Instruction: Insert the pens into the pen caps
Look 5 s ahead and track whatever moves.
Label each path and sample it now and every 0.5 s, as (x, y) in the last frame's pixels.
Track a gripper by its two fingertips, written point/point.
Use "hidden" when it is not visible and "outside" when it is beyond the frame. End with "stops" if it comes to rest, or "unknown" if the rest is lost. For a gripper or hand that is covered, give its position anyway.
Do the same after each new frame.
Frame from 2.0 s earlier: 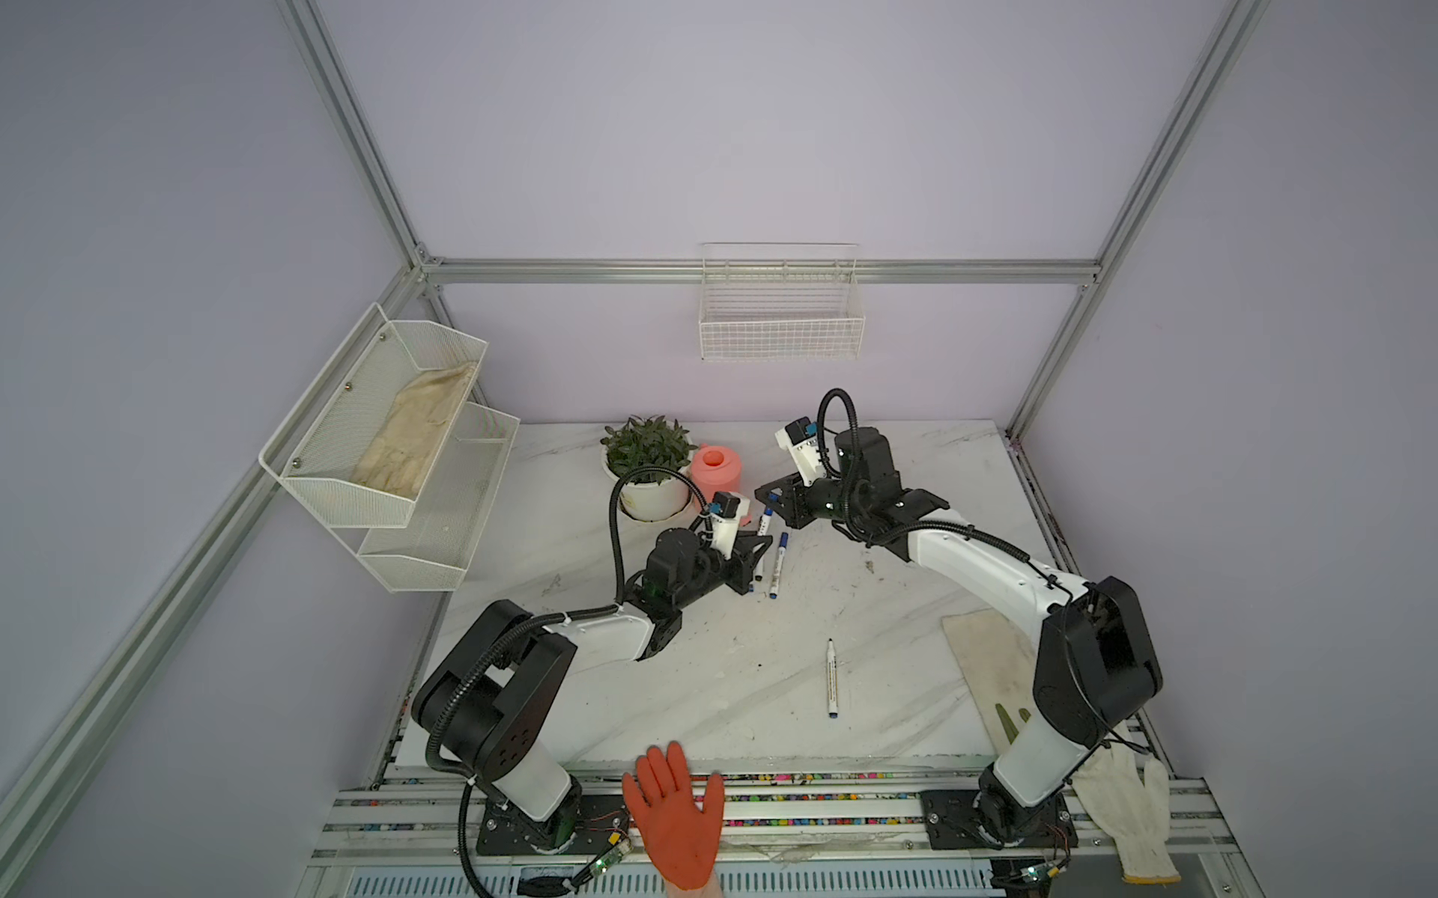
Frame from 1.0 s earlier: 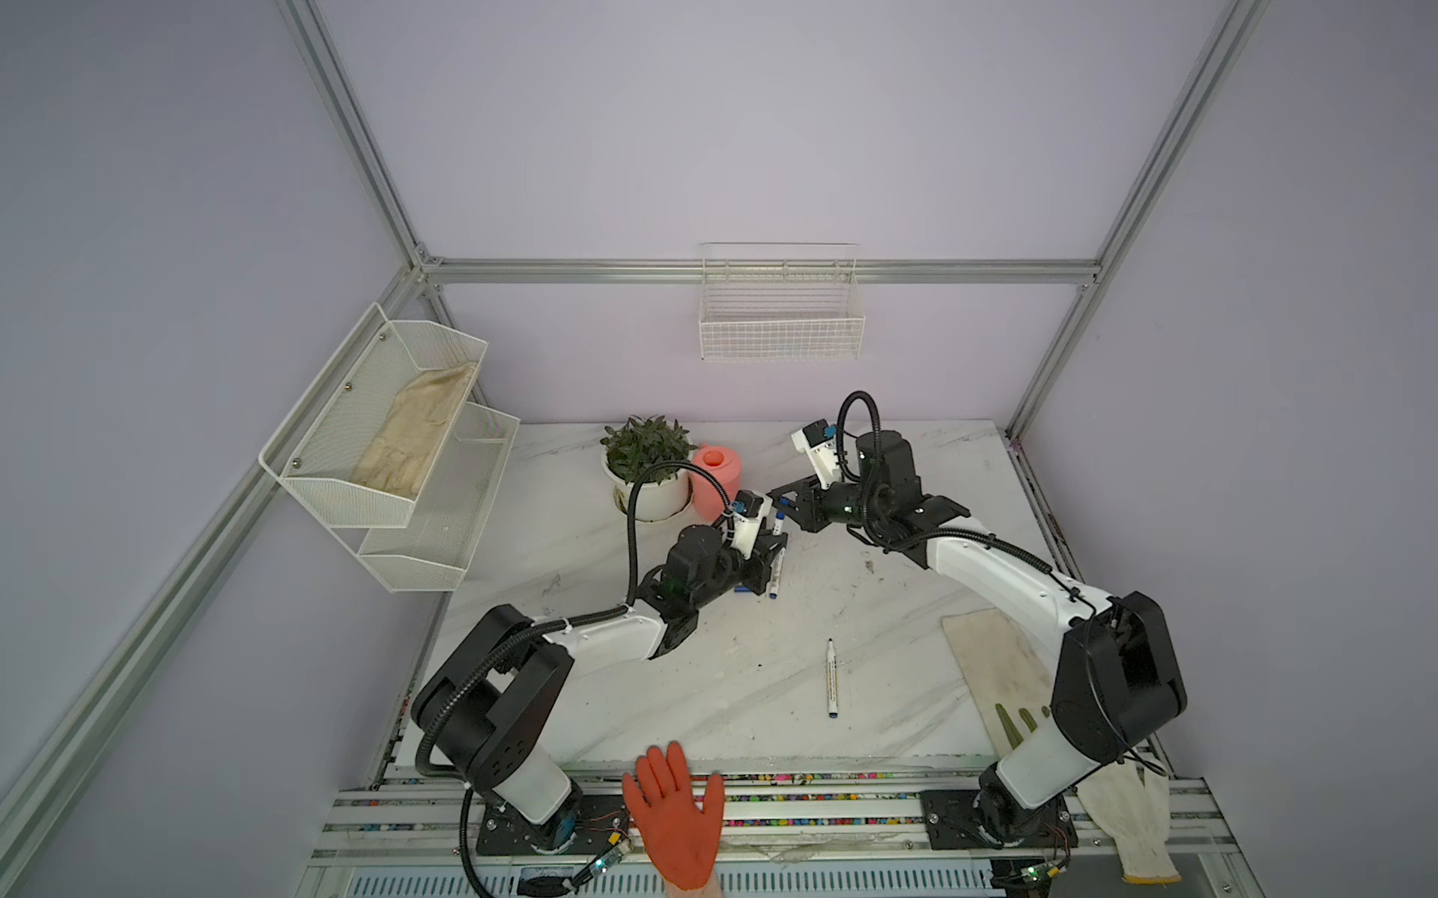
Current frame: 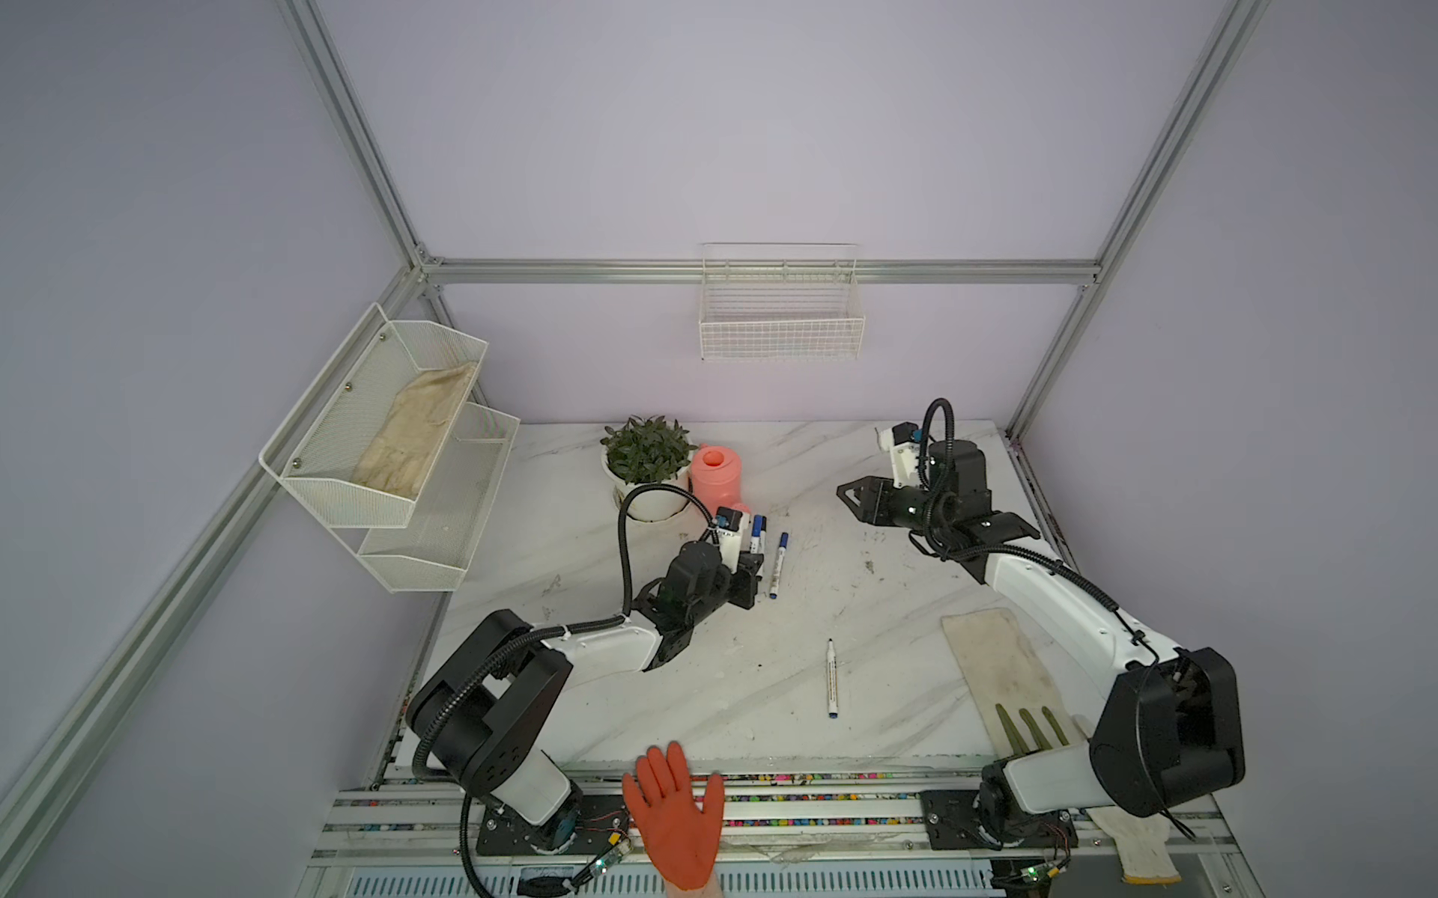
robot's right gripper: (839, 489)/(856, 491) (851, 493)/(867, 496) (849, 495)/(865, 499) (825, 556)/(842, 557) (813, 574)/(830, 574) (811, 571)/(828, 571) (810, 569)/(826, 568) (810, 568)/(827, 567) (810, 565)/(826, 564) (811, 563)/(826, 562) (804, 543)/(820, 543)

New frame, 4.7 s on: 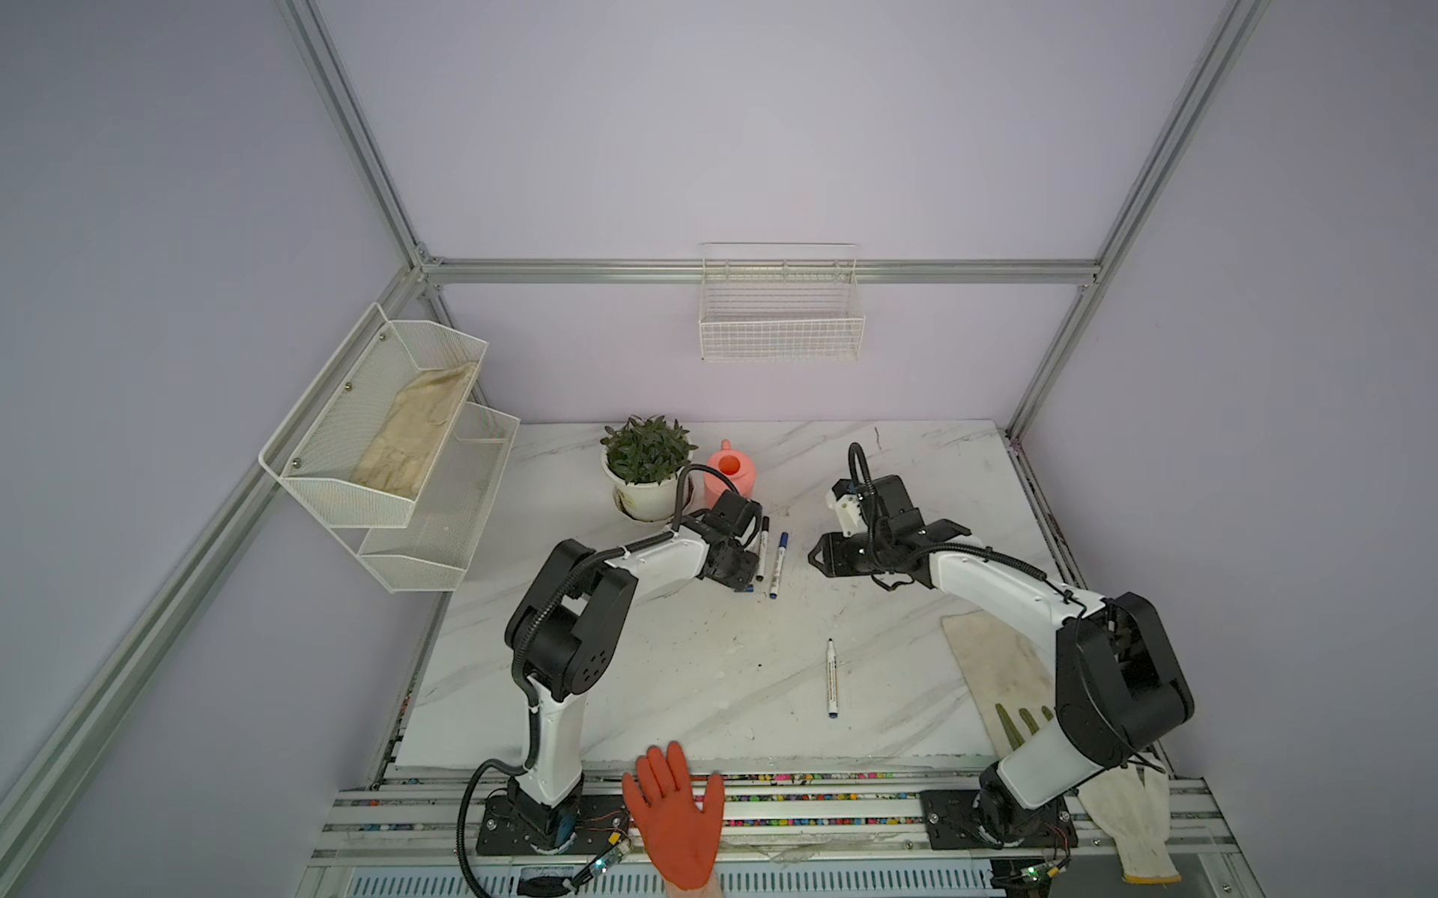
robot's left gripper: (737, 571)/(740, 572) (743, 545)/(746, 547) (757, 552)/(761, 553) (771, 551)/(774, 553) (767, 550)/(779, 554) (768, 552)/(781, 556) (776, 545)/(781, 546) (710, 562)/(716, 561) (699, 557)/(704, 556) stops
robot's right gripper: (810, 558)/(826, 557) (797, 531)/(812, 531) (776, 510)/(789, 511) (770, 513)/(782, 514) (768, 513)/(773, 514) (767, 517)/(772, 517) (766, 515)/(772, 516) (765, 492)/(780, 494) (755, 485)/(771, 487) (752, 490)/(768, 491) (747, 506)/(764, 504)

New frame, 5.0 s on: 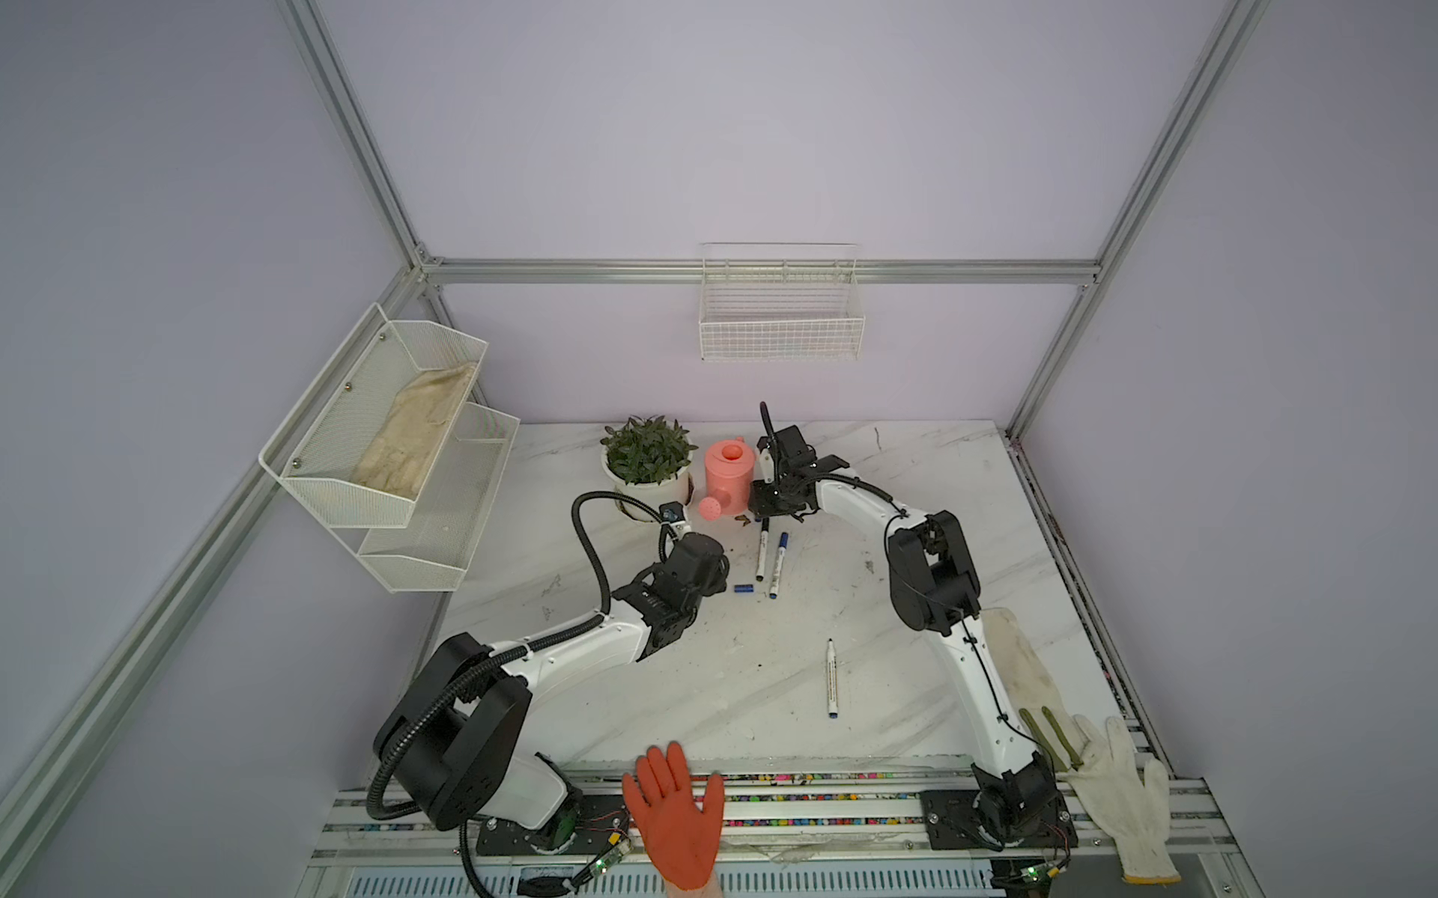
white marker pen: hidden hidden hidden hidden (747, 548) (758, 546) (762, 539) (770, 535) (775, 539) (770, 553) (762, 565)
robot's left gripper: (696, 555)/(702, 554) (697, 557)/(702, 556) (697, 558)/(702, 558) (718, 561)/(723, 561) (757, 557)/(761, 558) (765, 562)/(769, 563) (768, 553)/(772, 554) (773, 549)/(778, 550) (785, 543)/(789, 545) (775, 556)/(779, 558) (757, 575)/(761, 577)
robot's right gripper: (747, 506)/(764, 504) (743, 510)/(756, 506) (742, 509)/(748, 508) (755, 476)/(760, 475) (755, 500)/(759, 499) (755, 480)/(759, 478) (756, 479)/(760, 477) (761, 485)/(766, 484) (777, 489)/(780, 488) (775, 508)/(779, 507) (762, 531)/(766, 529)

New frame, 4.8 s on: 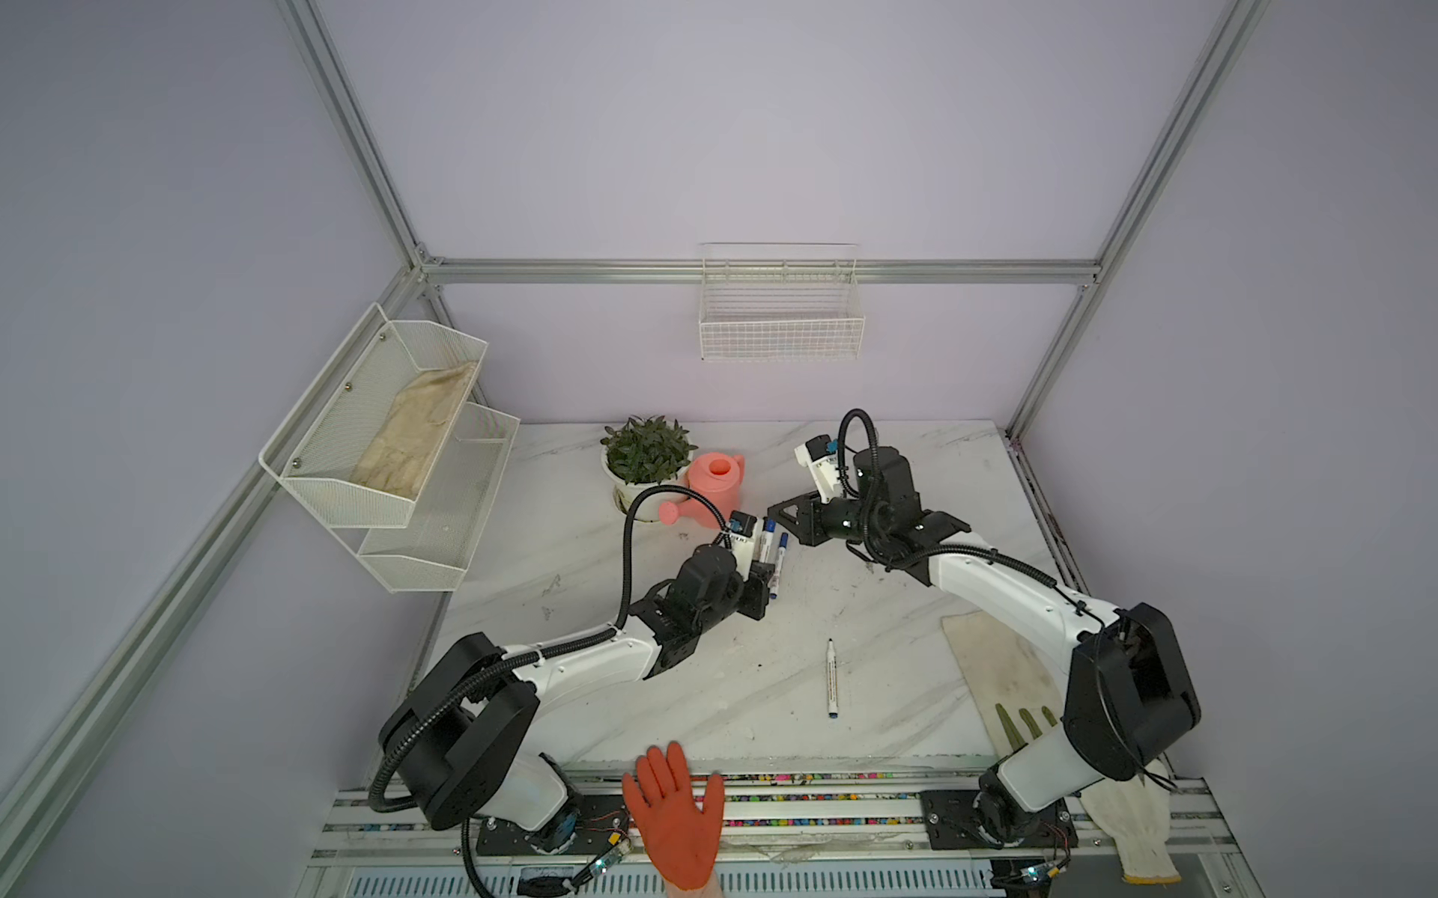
white marker pen: (766, 561) (756, 571) (743, 560) (723, 517) (708, 482) (719, 490) (745, 515) (757, 525) stops
blue pen cap: (771, 525) (761, 538) (746, 528) (722, 486) (703, 450) (717, 458) (746, 483) (759, 494) stops
robot's left gripper: (766, 562)/(770, 564) (749, 586)/(754, 588) (755, 573)/(758, 574) (741, 567)/(746, 569) (717, 487)/(722, 488) (723, 497)/(728, 498) (760, 538)/(765, 539) stops
robot's right gripper: (772, 515)/(776, 514) (757, 542)/(761, 541) (753, 528)/(757, 525) (750, 527)/(756, 524) (781, 621)/(783, 620) (785, 569)/(787, 569) (762, 522)/(774, 514) (755, 516)/(765, 512) stops

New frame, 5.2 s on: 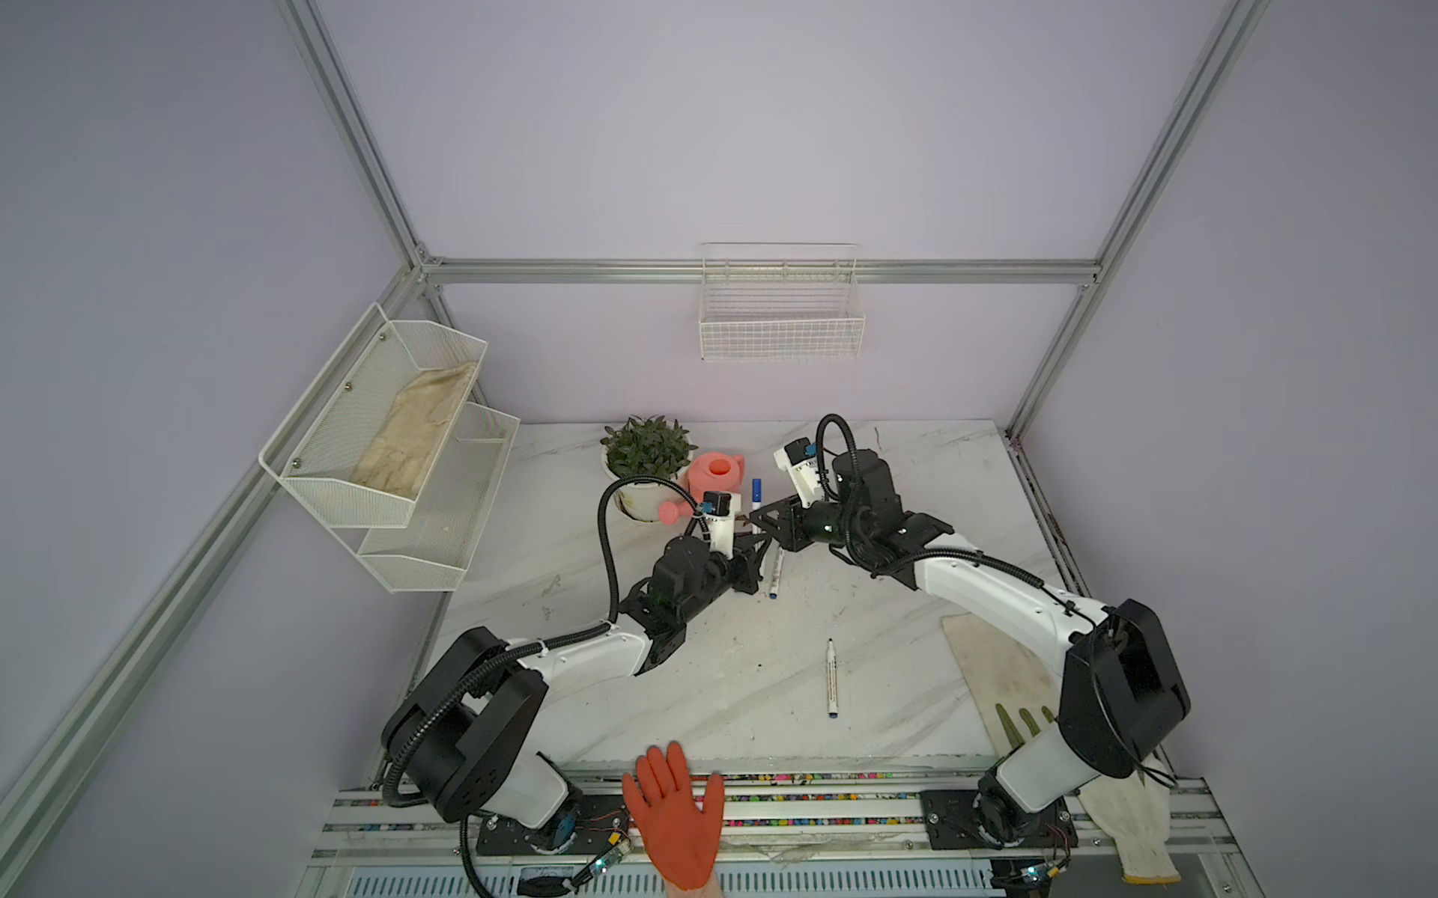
white marker pen: (755, 523) (759, 523) (772, 537) (785, 550) (798, 563) stops
blue pen cap: (757, 489) (762, 489) (772, 505) (783, 521) (793, 537) (793, 537) (793, 537) (793, 537) (793, 537) (793, 537) hidden
white marker pen: (831, 678) (831, 678) (831, 678) (831, 678) (831, 678) (831, 678) (831, 678) (831, 678) (834, 671) (795, 570) (779, 561)
robot's left gripper: (767, 536)/(771, 538) (767, 538)/(776, 541) (757, 532)/(774, 537) (723, 541)/(744, 543) (720, 547)/(741, 549) (719, 550)/(741, 552) (723, 562)/(745, 565) (727, 568)/(748, 570) (727, 565)/(749, 568) (755, 570)/(781, 582) (766, 566)/(788, 577)
robot's right gripper: (752, 515)/(757, 513) (758, 515)/(764, 513) (797, 501)/(803, 501) (802, 552)/(808, 553) (793, 553)/(799, 554) (789, 550)/(803, 552) (821, 570)/(843, 571) (825, 663)/(846, 659) (824, 654)/(830, 653) (787, 554)/(793, 553) (769, 539)/(773, 539)

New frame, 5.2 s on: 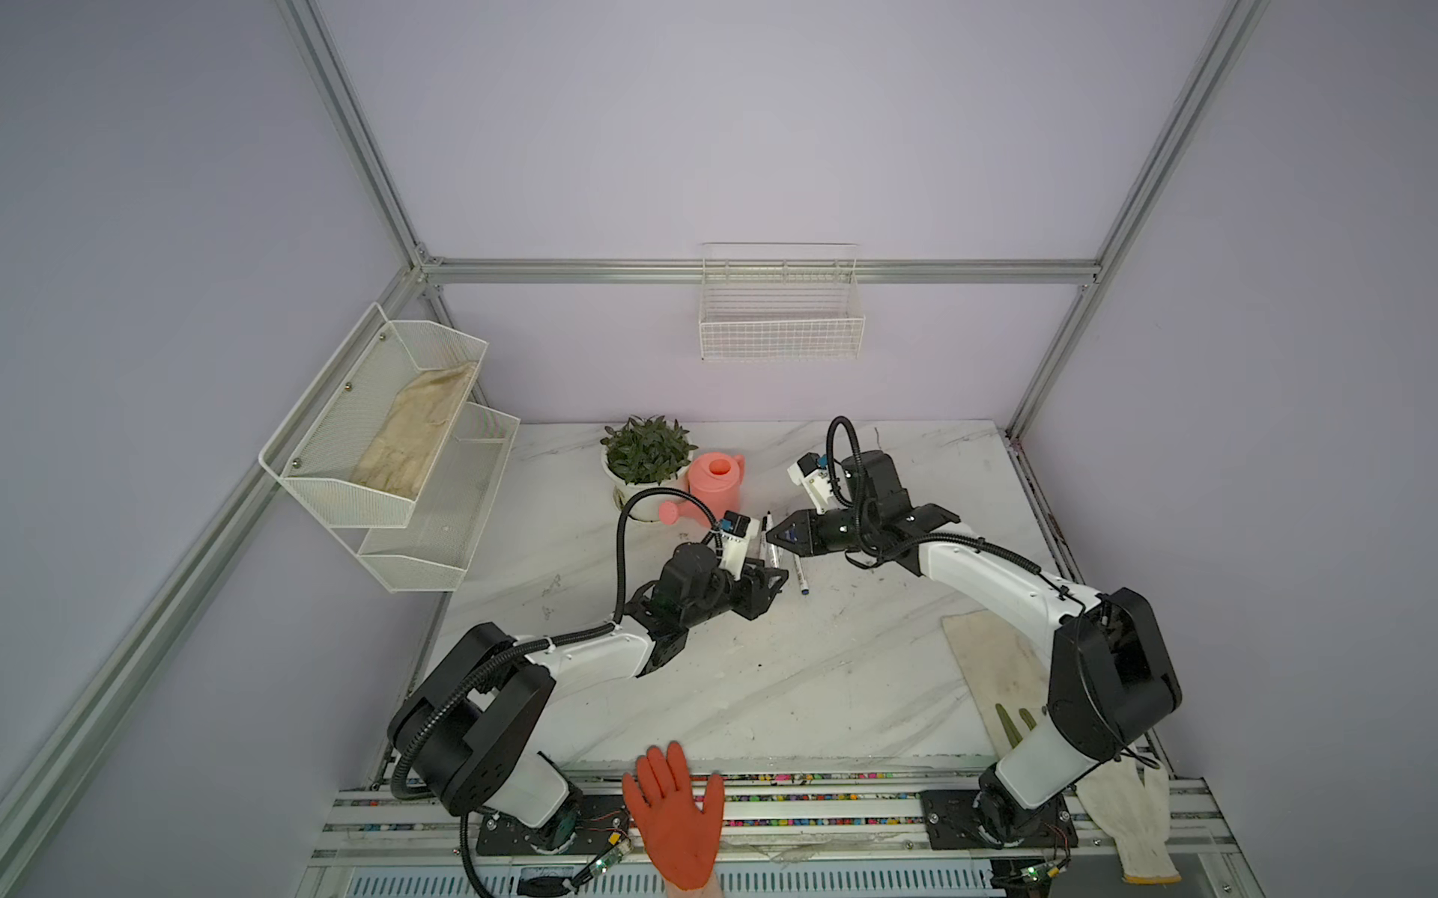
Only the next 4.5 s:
white marker pen: (773, 557) (771, 557) (726, 534) (675, 544) (663, 546) (665, 547) (667, 550) (667, 550) (671, 552) (717, 563)
blue pen cap: hidden hidden (744, 588) (744, 588) (744, 588) hidden hidden hidden hidden (782, 489)
robot's left gripper: (767, 566)/(788, 576) (778, 558)/(784, 561) (736, 537)/(740, 538) (677, 547)/(681, 546) (670, 552)/(674, 551) (671, 555)/(676, 554) (672, 556)/(676, 555) (674, 558)/(678, 557) (677, 559)/(681, 558) (717, 569)/(722, 569)
robot's right gripper: (768, 536)/(772, 536) (768, 536)/(772, 536) (761, 547)/(774, 545) (737, 586)/(753, 576) (736, 583)/(750, 572) (734, 592)/(747, 581) (736, 594)/(748, 583) (739, 594)/(750, 585) (739, 594)/(744, 590) (776, 475)/(781, 474)

